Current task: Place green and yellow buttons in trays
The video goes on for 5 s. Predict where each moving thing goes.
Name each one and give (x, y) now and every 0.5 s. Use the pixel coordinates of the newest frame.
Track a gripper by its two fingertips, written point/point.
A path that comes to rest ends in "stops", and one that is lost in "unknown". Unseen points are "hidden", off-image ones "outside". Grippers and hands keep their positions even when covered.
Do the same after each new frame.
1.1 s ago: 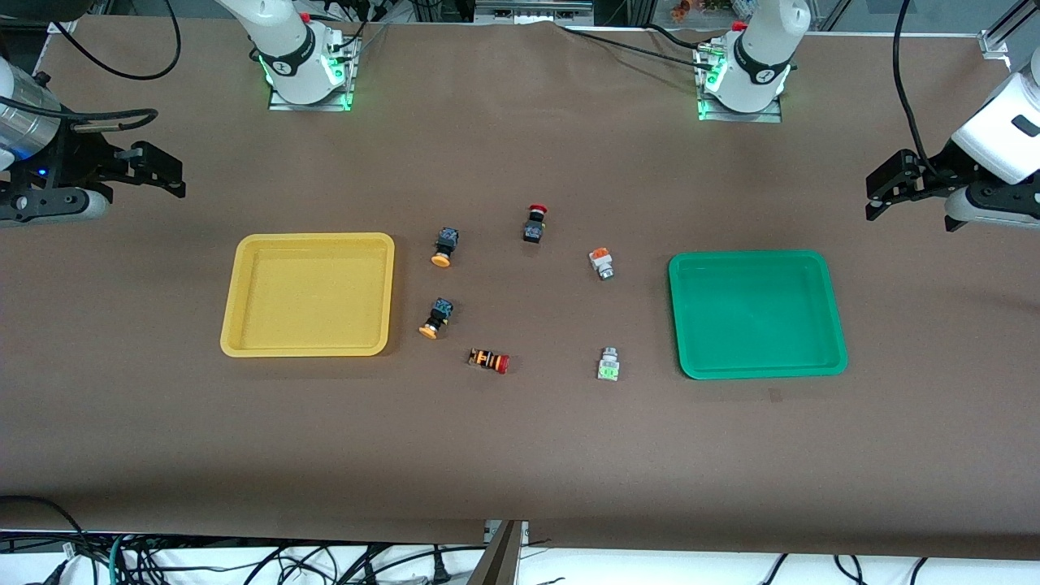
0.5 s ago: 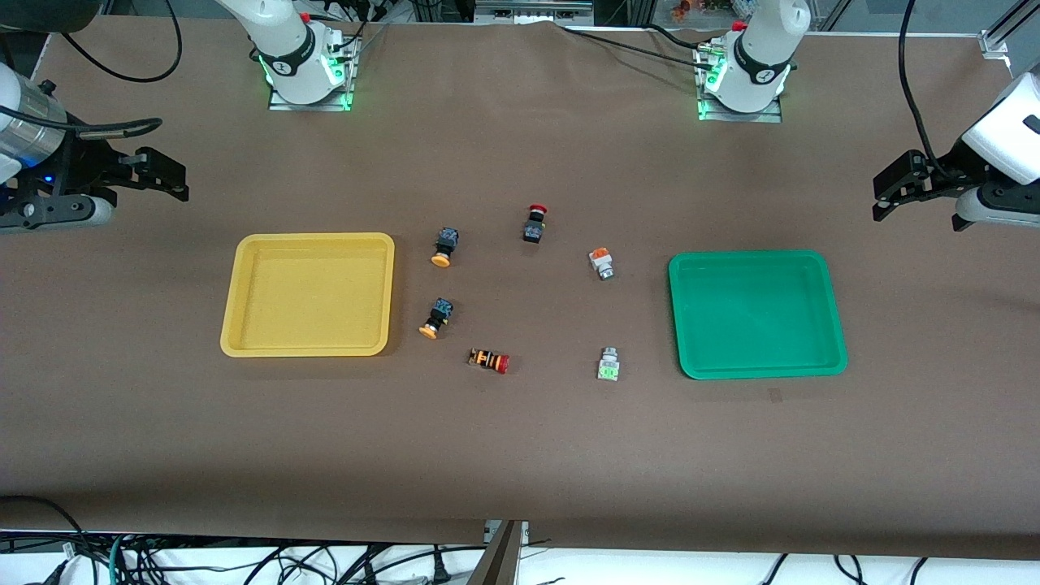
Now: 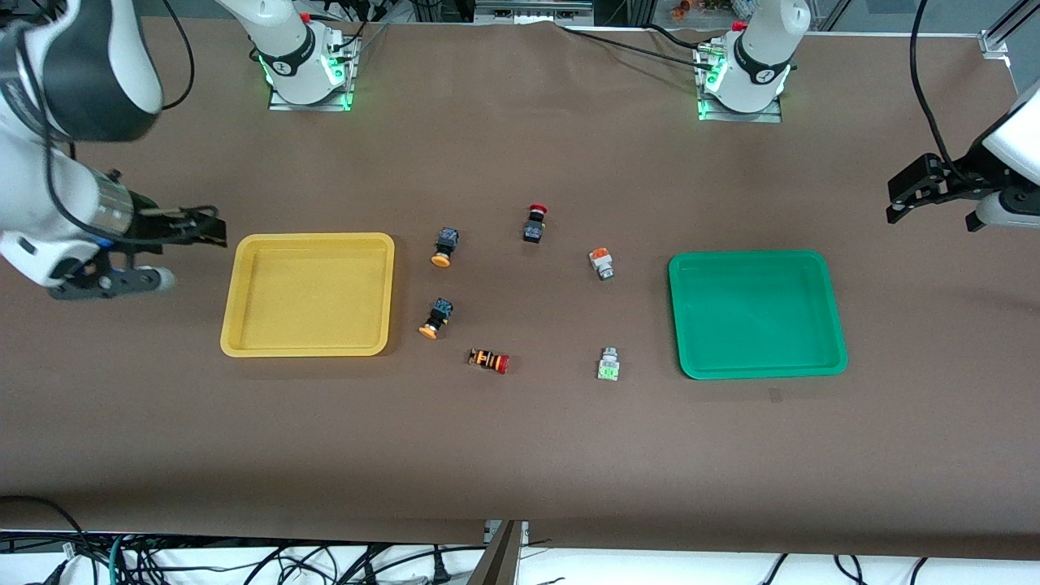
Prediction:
yellow-capped black button: (445, 247) (445, 247) (445, 247) (445, 247) (412, 258) (334, 274) (288, 282) stops
yellow-capped black button: (437, 317) (437, 317) (437, 317) (437, 317) (437, 317) (437, 317) (437, 317) (437, 317) (437, 317) (437, 317) (410, 311)
white and green button: (608, 364) (608, 364) (608, 364) hidden hidden hidden hidden hidden hidden (712, 323) (712, 323)
robot's left gripper: (892, 217)/(966, 224) (801, 237)/(865, 251) (647, 324)/(696, 337) (595, 362)/(639, 369) (592, 367)/(632, 377) (603, 369)/(622, 373) (698, 329)/(718, 335) (690, 323)/(722, 334) (609, 269)/(655, 273) (564, 254)/(604, 245) (570, 260)/(610, 252)
robot's right gripper: (166, 249)/(224, 243) (309, 274)/(358, 280) (408, 250)/(447, 264) (431, 244)/(464, 257) (435, 253)/(452, 258) (307, 281)/(325, 284) (274, 282)/(295, 285) (331, 302)/(374, 311) (419, 307)/(456, 322) (426, 320)/(449, 329) (379, 310)/(397, 313)

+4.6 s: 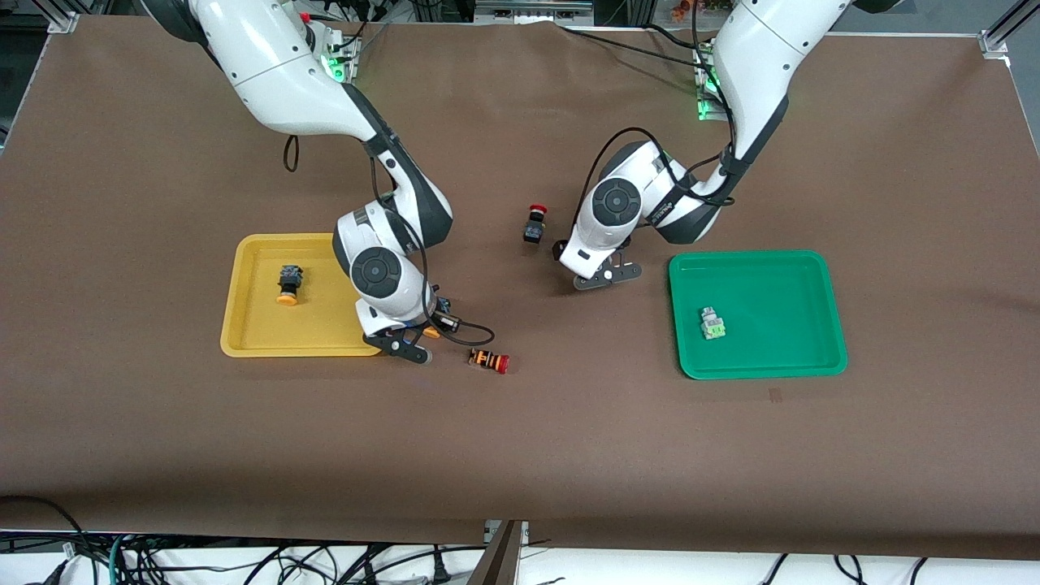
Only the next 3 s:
yellow-capped black button: (437, 317) (398, 308) (359, 299) (336, 294) stops
robot's left gripper: (566, 255)/(605, 247) (573, 260)/(611, 253) (592, 258)/(609, 255) (675, 278)/(696, 279) (755, 310)/(776, 317) (784, 289)/(839, 309) (866, 201)/(941, 216)
robot's right gripper: (427, 321)/(444, 327) (348, 305)/(367, 307) (321, 296)/(345, 298) (218, 273)/(272, 271) (164, 196)/(226, 193) (128, 177)/(195, 175) (130, 188)/(196, 184)

